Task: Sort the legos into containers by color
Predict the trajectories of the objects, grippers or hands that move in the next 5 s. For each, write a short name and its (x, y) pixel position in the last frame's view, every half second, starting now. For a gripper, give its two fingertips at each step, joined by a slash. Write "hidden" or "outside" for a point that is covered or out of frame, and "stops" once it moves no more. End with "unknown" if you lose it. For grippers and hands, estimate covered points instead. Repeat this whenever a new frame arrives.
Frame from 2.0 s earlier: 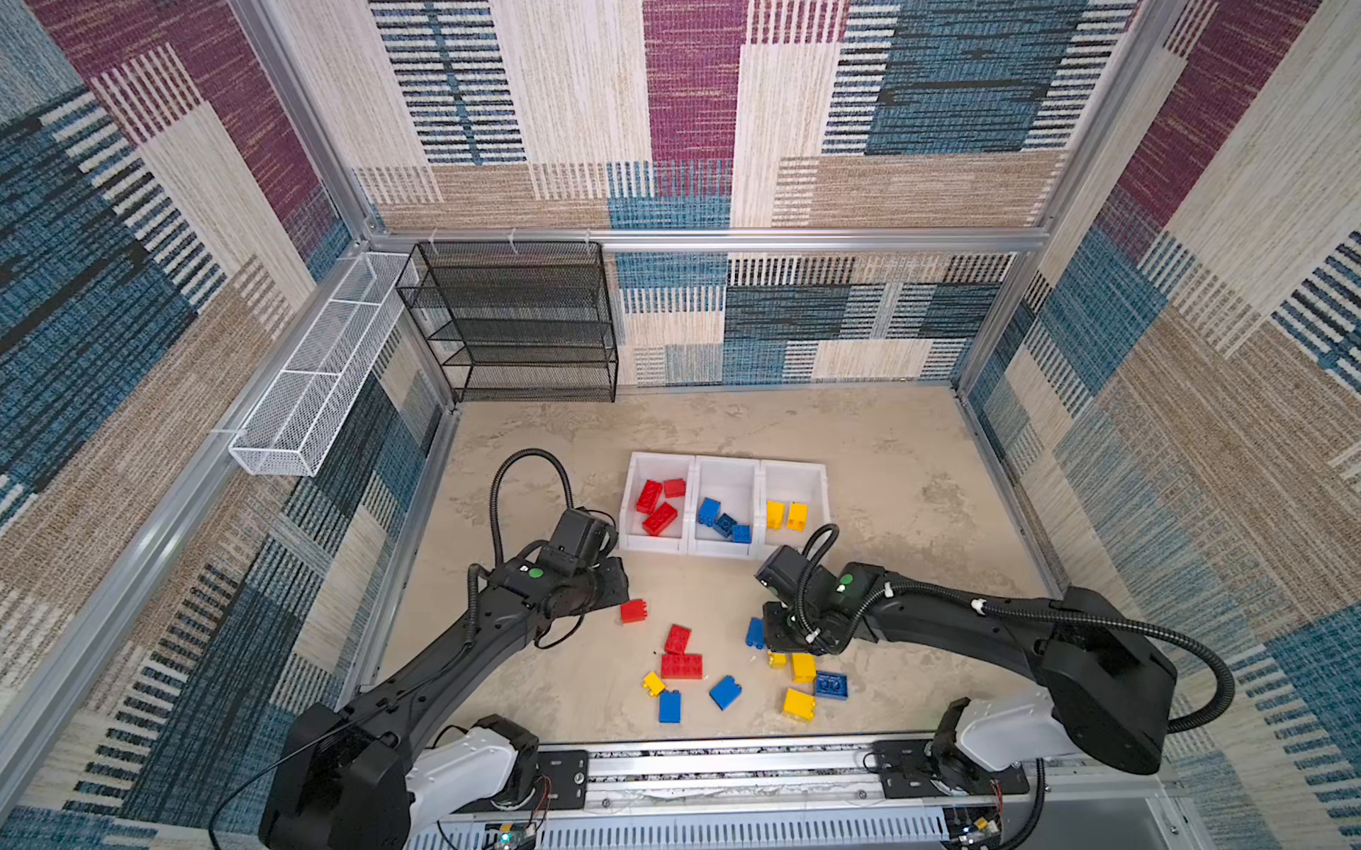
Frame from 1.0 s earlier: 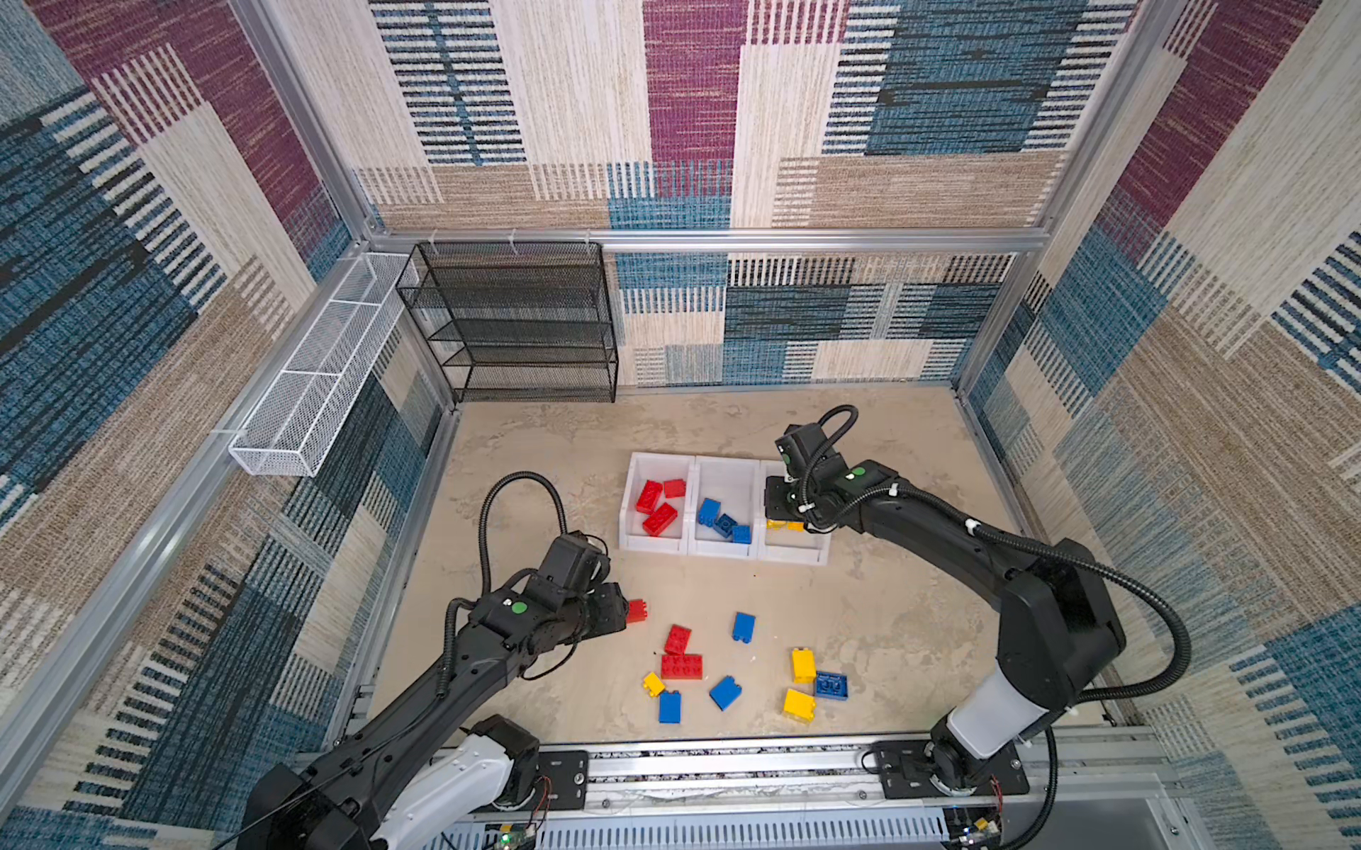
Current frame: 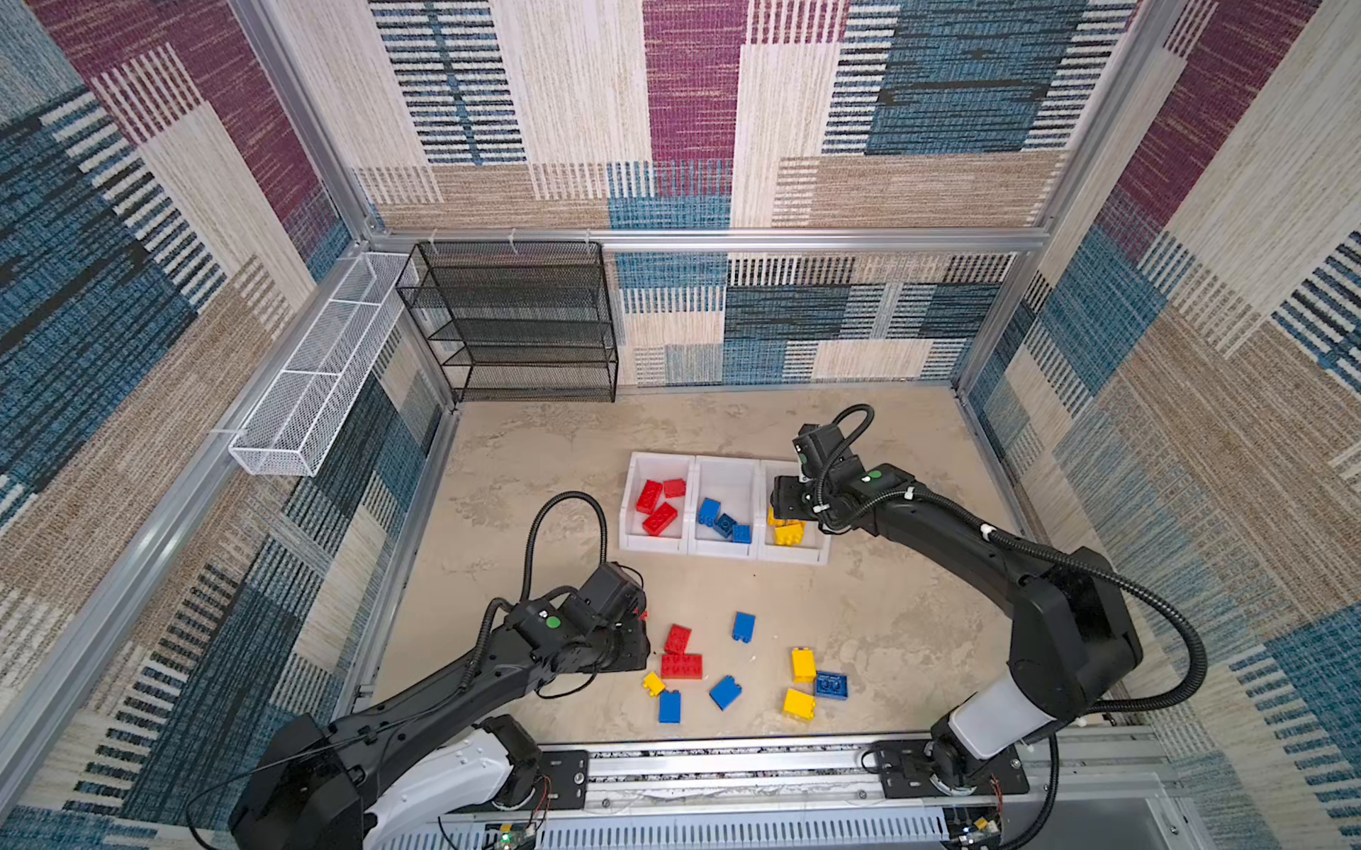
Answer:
robot's left gripper: (619, 652)/(649, 649) (633, 667)/(660, 667) (641, 678)/(667, 680) (646, 678)/(668, 680) (642, 675)/(671, 679) (647, 684)/(669, 688) (651, 673)/(671, 677) (650, 667)/(672, 673) (658, 657)/(671, 661) (651, 542)/(664, 544) (742, 494)/(754, 497)
robot's right gripper: (772, 499)/(804, 501) (775, 513)/(807, 515) (774, 517)/(806, 520) (774, 519)/(806, 522) (775, 521)/(806, 524) (774, 525)/(806, 528) (775, 526)/(806, 529) (776, 527)/(807, 530) (777, 526)/(808, 529) (779, 522)/(810, 525) (822, 501)/(854, 510)

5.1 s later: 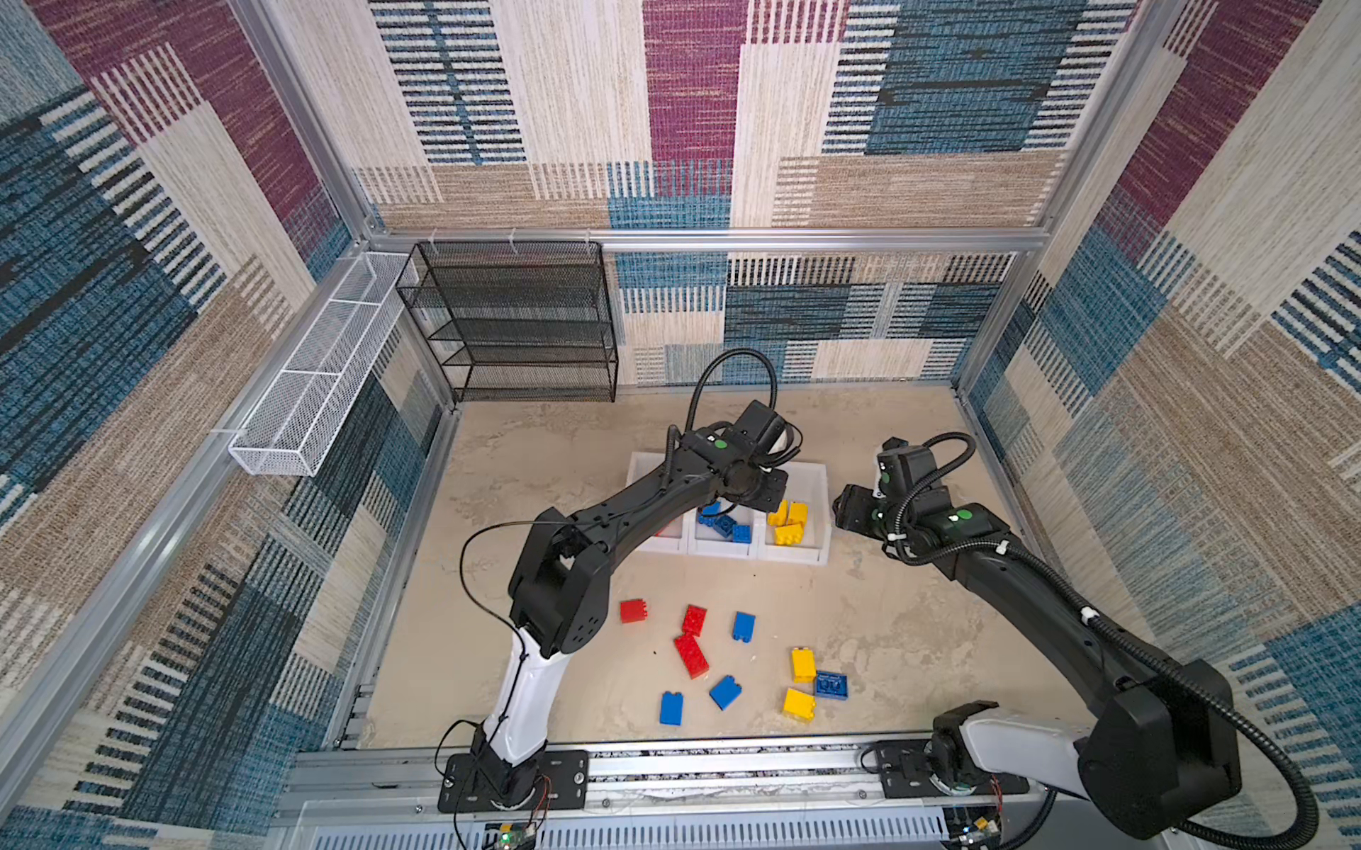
yellow lego brick: (802, 665) (802, 665) (802, 665) (802, 665) (799, 662) hidden hidden (785, 499) stops
robot's left gripper: (763, 494)/(775, 497) (771, 488)/(798, 496) (686, 507)/(714, 513) (626, 558)/(657, 558) (612, 576)/(643, 574) (611, 585)/(642, 583) (612, 604)/(643, 602) (618, 623)/(649, 622) (646, 664)/(680, 671) (656, 700)/(691, 710) (664, 704)/(685, 711)
robot's right gripper: (833, 505)/(865, 515) (836, 530)/(867, 540) (795, 591)/(828, 596) (788, 646)/(822, 648) (788, 663)/(808, 663) (775, 578)/(793, 580) (783, 485)/(802, 486) (776, 483)/(809, 486) (783, 498)/(816, 502) (782, 503)/(814, 507) (787, 510)/(819, 516)

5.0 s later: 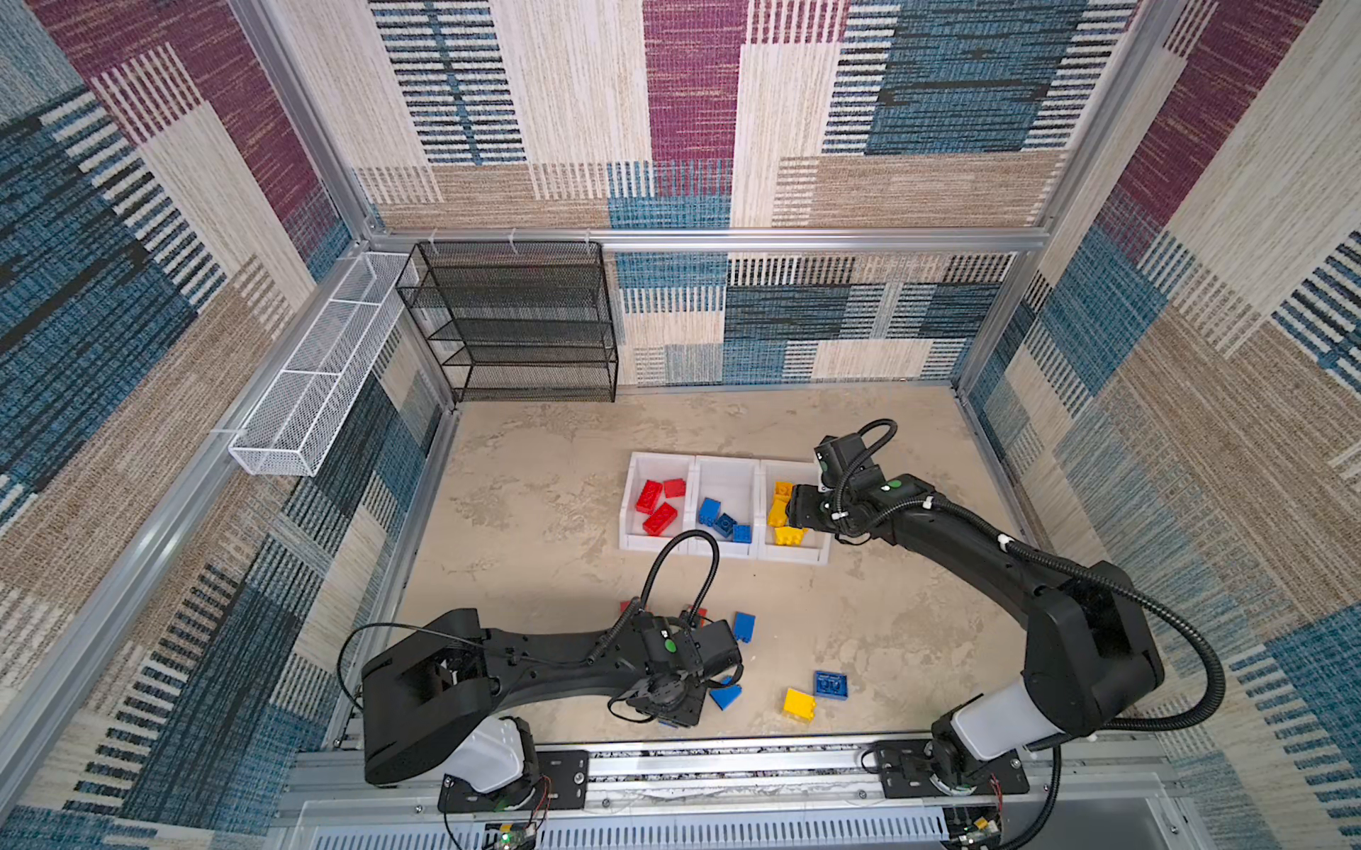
blue lego brick: (742, 627) (742, 627) (742, 627) (742, 627) (742, 627) (742, 627) (742, 627) (742, 627) hidden (727, 508) (734, 512)
robot's left gripper: (664, 704)/(685, 711) (683, 617)/(702, 623) (732, 499)/(748, 504) (720, 491)/(745, 499) (684, 504)/(713, 511) (608, 570)/(641, 571) (598, 582)/(632, 581) (595, 586)/(629, 584) (597, 588)/(630, 586) (603, 599)/(636, 596) (610, 610)/(644, 607)
robot's right gripper: (787, 510)/(819, 516) (792, 506)/(824, 511) (808, 517)/(839, 523) (813, 528)/(846, 535) (773, 559)/(805, 559) (736, 601)/(768, 599) (729, 619)/(761, 615) (734, 626)/(755, 623) (720, 555)/(737, 554) (709, 487)/(740, 485) (724, 495)/(758, 493)

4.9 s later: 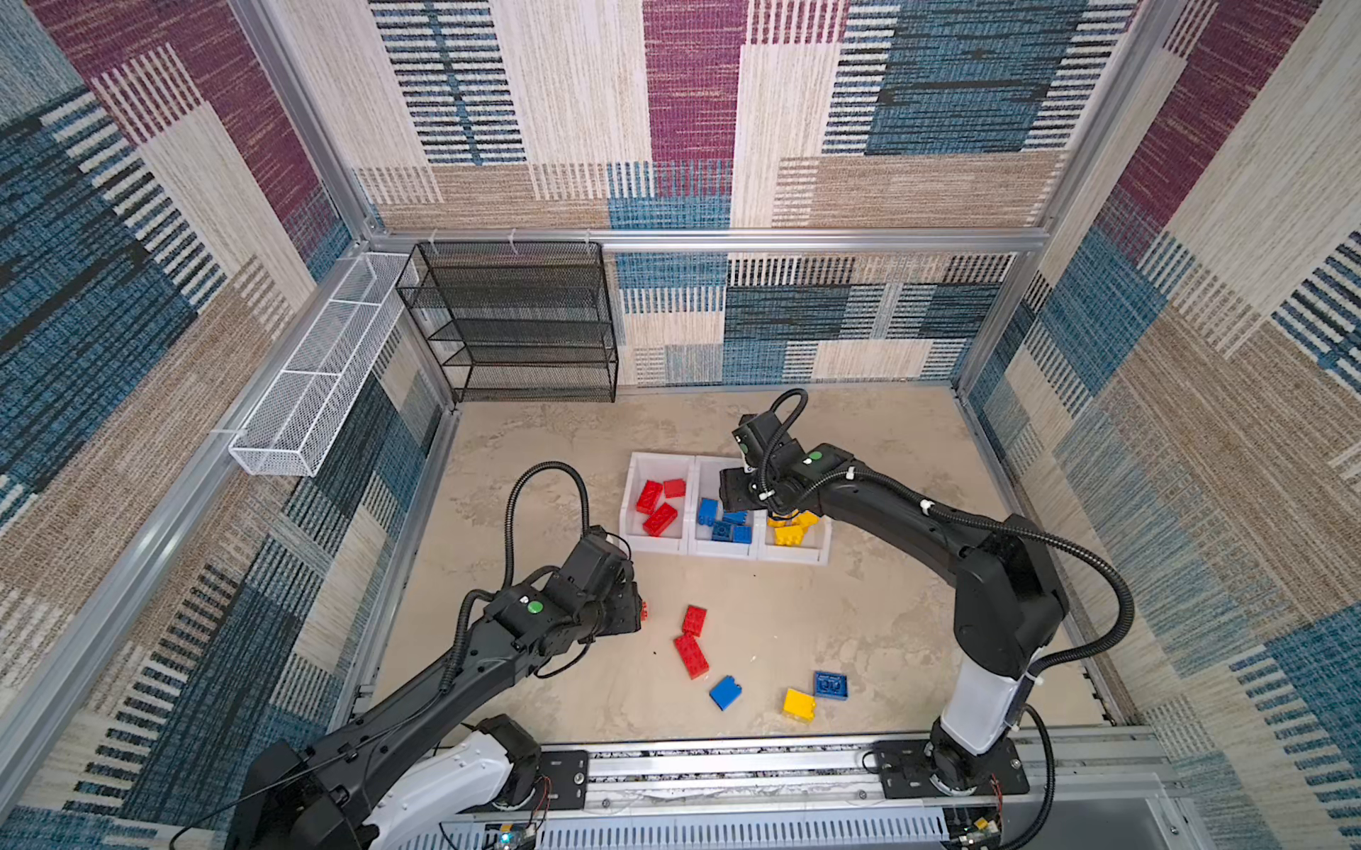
long red lego brick: (691, 654) (691, 654) (691, 654) (684, 664) (682, 667) (684, 647) (654, 541) (652, 513) stops
robot's left gripper: (607, 608)/(641, 604) (642, 630)/(679, 632) (669, 641)/(705, 646) (675, 646)/(703, 651) (677, 651)/(703, 656) (681, 645)/(699, 649) (641, 520)/(659, 521) (641, 487)/(668, 488) (608, 526)/(639, 526) (578, 582)/(610, 576) (576, 598)/(608, 591)
robot's right gripper: (721, 493)/(755, 490) (733, 508)/(768, 506) (744, 519)/(779, 518) (746, 524)/(780, 525) (745, 526)/(779, 527) (749, 527)/(782, 528) (754, 517)/(787, 519) (757, 517)/(791, 519) (742, 534)/(775, 535) (691, 598)/(724, 591) (683, 619)/(717, 610)

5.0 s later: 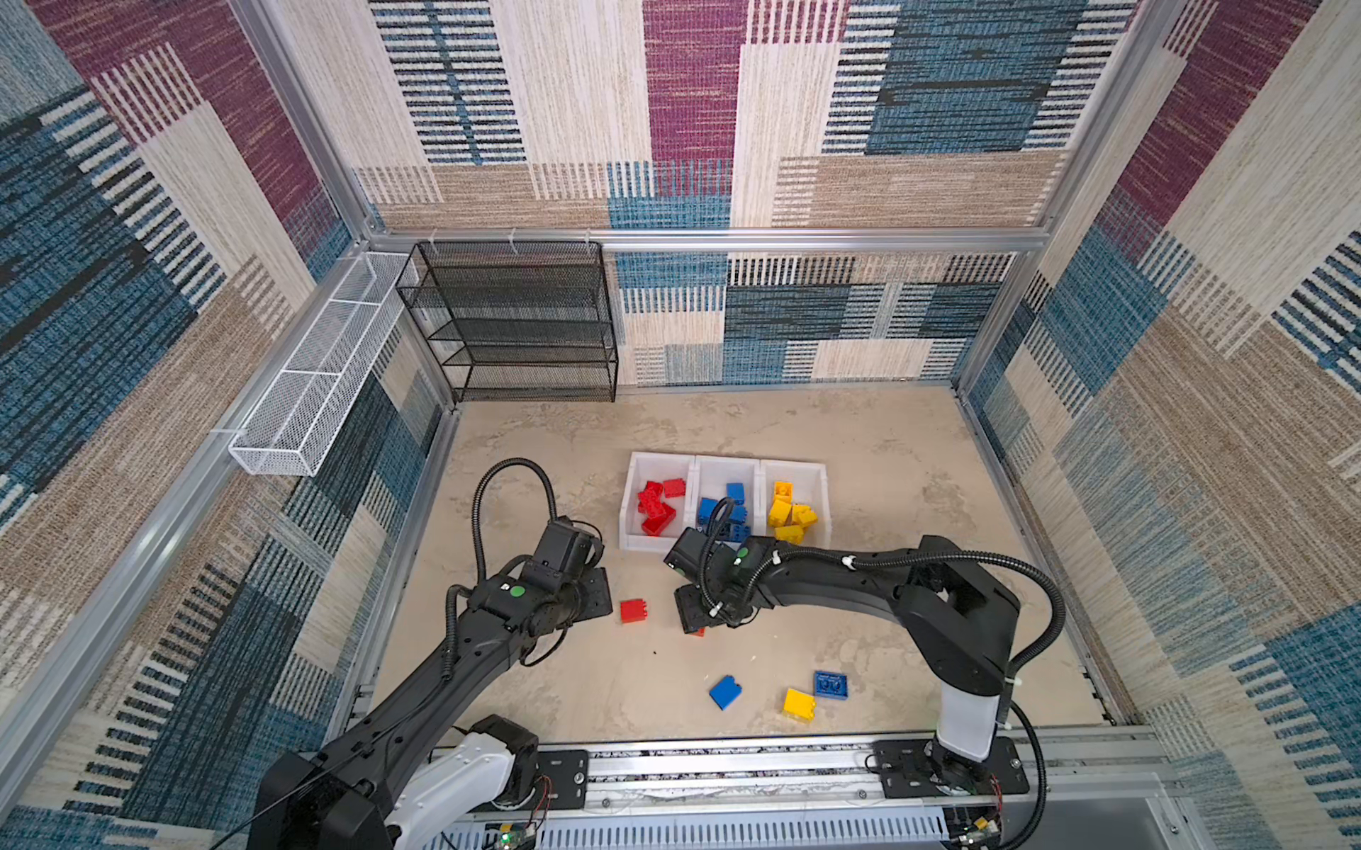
red lego brick: (693, 620) hidden hidden (668, 510) (672, 522) stops
robot's left gripper: (576, 598)/(608, 591) (578, 603)/(610, 595) (577, 602)/(609, 594) (577, 609)/(609, 601) (585, 606)/(617, 599) (608, 593)/(640, 592) (617, 605)/(650, 606) (621, 612)/(649, 612) (631, 603)/(650, 603) (656, 510)/(674, 511) (650, 501)/(677, 503)
robot's right gripper: (683, 619)/(717, 610) (701, 622)/(718, 618) (666, 553)/(682, 549) (645, 490)/(676, 483) (665, 494)/(698, 488) (714, 534)/(748, 531) (717, 535)/(751, 533) (722, 542)/(756, 541) (722, 540)/(757, 539) (726, 535)/(760, 534) (735, 535)/(771, 535)

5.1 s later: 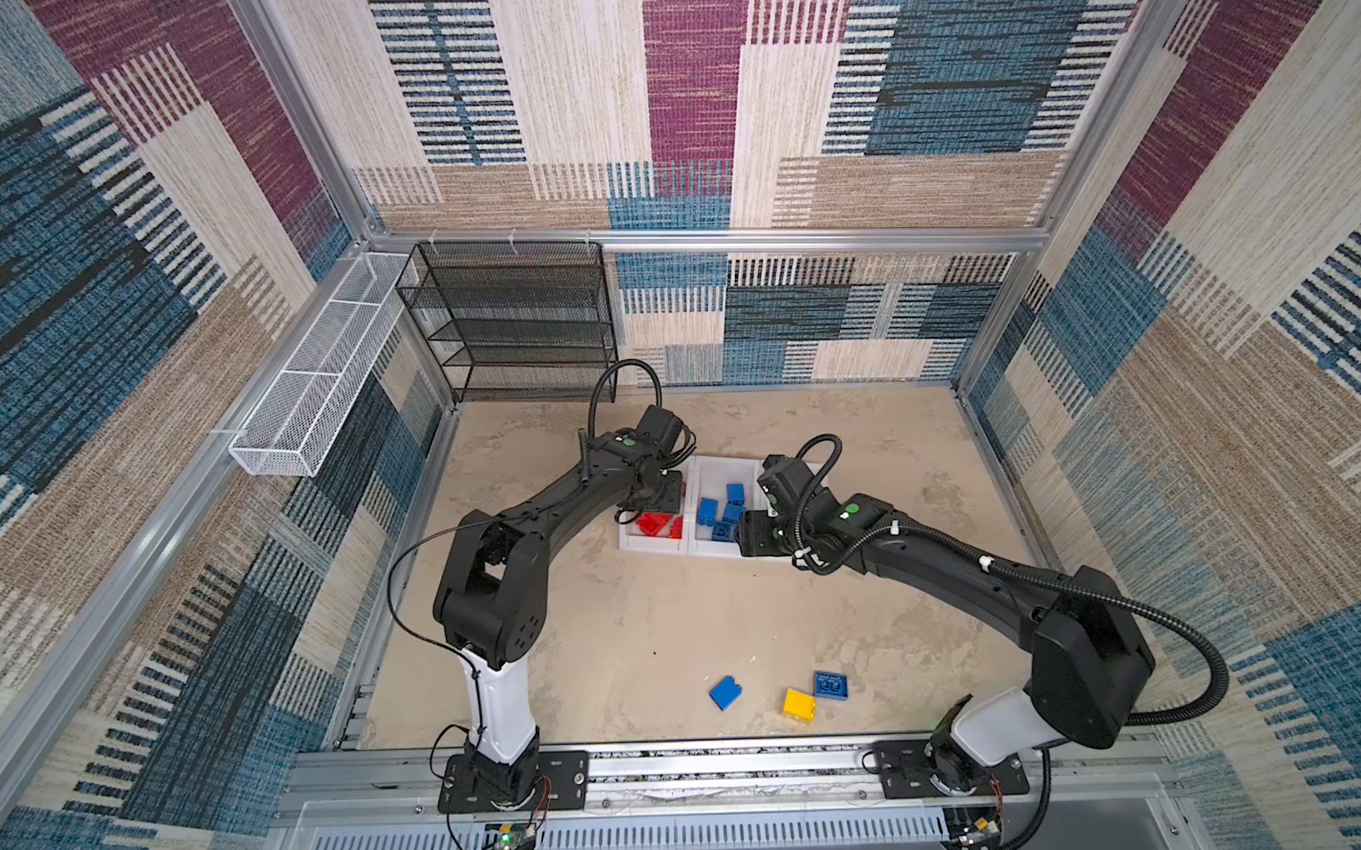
blue lego brick: (725, 691) (725, 691) (725, 691) hidden hidden hidden hidden (708, 504) stops
robot's left gripper: (648, 501)/(675, 503) (621, 523)/(650, 524) (593, 562)/(624, 559) (588, 578)/(619, 572) (587, 580)/(618, 575) (590, 586)/(621, 580) (603, 600)/(633, 596) (643, 603)/(674, 605) (748, 641)/(777, 661) (785, 696)/(811, 725) (783, 695)/(812, 727)
robot's right gripper: (736, 535)/(771, 534) (730, 571)/(765, 565) (715, 680)/(748, 661) (713, 707)/(744, 687) (715, 700)/(737, 686) (704, 530)/(726, 524) (701, 497)/(736, 490) (744, 488)/(781, 487) (829, 514)/(867, 525) (841, 536)/(880, 549) (843, 537)/(882, 551)

